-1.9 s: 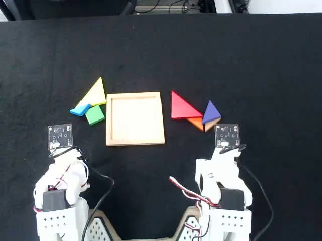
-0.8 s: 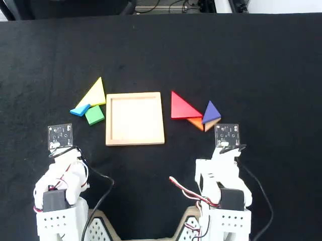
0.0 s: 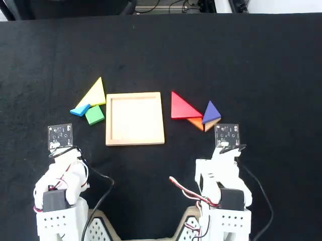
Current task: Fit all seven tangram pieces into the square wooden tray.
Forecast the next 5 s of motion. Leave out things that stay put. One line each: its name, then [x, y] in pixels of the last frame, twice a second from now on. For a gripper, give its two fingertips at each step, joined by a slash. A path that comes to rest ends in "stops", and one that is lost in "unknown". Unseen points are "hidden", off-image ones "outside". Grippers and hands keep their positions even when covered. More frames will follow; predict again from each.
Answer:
left gripper: [70, 157]/[66, 157] [70, 157]/[66, 157] [70, 153]/[66, 154] [70, 139]/[64, 141] [70, 138]/[64, 140] [71, 140]/[66, 141] stops
right gripper: [217, 155]/[222, 155] [217, 155]/[222, 155] [217, 155]/[222, 155] [216, 151]/[222, 151] [208, 135]/[224, 135] [204, 135]/[221, 133] [200, 136]/[217, 132] [189, 120]/[206, 113] [181, 108]/[196, 99] [179, 114]/[192, 101] [182, 118]/[192, 104]

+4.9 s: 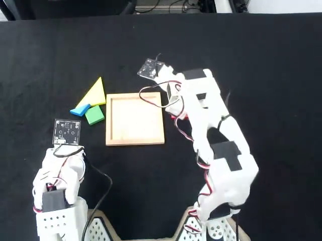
red large triangle: [182, 108] hidden hidden hidden hidden [189, 103] [190, 103] [192, 105] [194, 106] [193, 106] [191, 106]
orange parallelogram: [194, 120] hidden hidden hidden hidden [198, 127] [199, 128] [200, 133] [201, 135] stops
right gripper: [182, 118]/[192, 103] [183, 118]/[193, 104] [183, 117]/[192, 104] [182, 116]/[191, 103] [183, 114]/[191, 102] [186, 111]/[193, 99] [187, 110]/[194, 97] [190, 112]/[196, 98] [193, 113]/[198, 99] [192, 114]/[197, 99] [190, 114]/[194, 99]

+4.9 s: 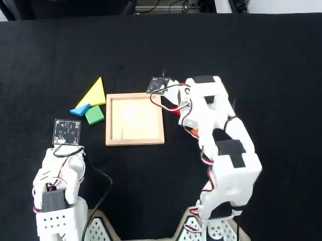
red large triangle: [192, 106] [184, 105] [176, 103] [153, 112] [138, 122] [135, 123] [135, 124] [135, 125] [135, 128] [135, 130] [135, 132]
right gripper: [191, 114]/[196, 99] [183, 112]/[187, 98] [175, 111]/[179, 96] [152, 119]/[155, 104] [138, 130]/[140, 114] [135, 129]/[138, 115] [135, 125]/[138, 113] [135, 122]/[139, 111] [136, 121]/[141, 111] [137, 120]/[142, 111] [135, 121]/[139, 111]

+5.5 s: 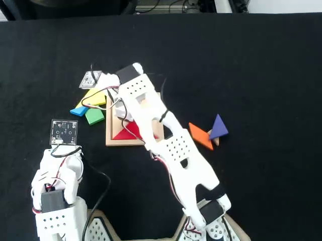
left gripper: [70, 143]/[66, 142] [70, 143]/[66, 142] [72, 142]/[68, 141] [78, 130]/[70, 128] [89, 116]/[78, 111] [102, 102]/[90, 93] [103, 102]/[86, 90] [103, 101]/[85, 90] [104, 100]/[85, 89] [108, 97]/[83, 89] [108, 98]/[83, 90]
right gripper: [130, 123]/[134, 113] [125, 112]/[130, 102] [162, 76]/[171, 69] [187, 110]/[197, 105] [205, 133]/[215, 129] [208, 137]/[218, 134] stops

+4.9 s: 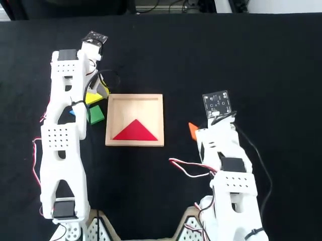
yellow large triangle: [90, 94] [90, 94] [90, 94] [90, 94] [89, 94] [88, 95] [88, 96] [85, 97] [84, 97] [84, 99] [84, 105]
blue small triangle: [80, 110] [80, 110] [80, 110] [80, 110] [80, 110] [80, 110] [80, 110] [80, 111] [80, 111] [80, 112] [80, 118]
left gripper: [108, 97]/[83, 89] [109, 100]/[84, 90] [110, 101]/[84, 91] [107, 99]/[82, 92] [106, 100]/[81, 92] [103, 103]/[80, 93] [102, 101]/[79, 93] [96, 94]/[78, 90] [91, 96]/[76, 91] [91, 104]/[76, 93] [89, 113]/[75, 99]

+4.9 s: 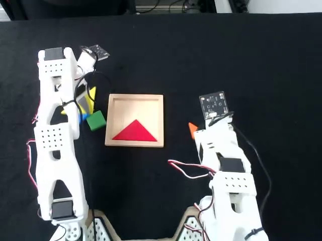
yellow large triangle: [84, 104] [84, 106] [86, 107] [86, 107] [86, 107] [85, 106] [84, 106] [83, 102] [82, 101] [81, 100] [80, 99]
green square: [96, 120] [96, 122] [97, 124] [97, 124] [97, 124] [97, 132] stops
left gripper: [89, 112]/[75, 99] [89, 113]/[75, 100] [92, 113]/[78, 100] [92, 111]/[77, 100] [95, 113]/[77, 102] [96, 122]/[76, 106] [97, 122]/[76, 105] [96, 119]/[75, 99] [91, 114]/[75, 97] [87, 110]/[75, 95] [84, 106]/[74, 94]

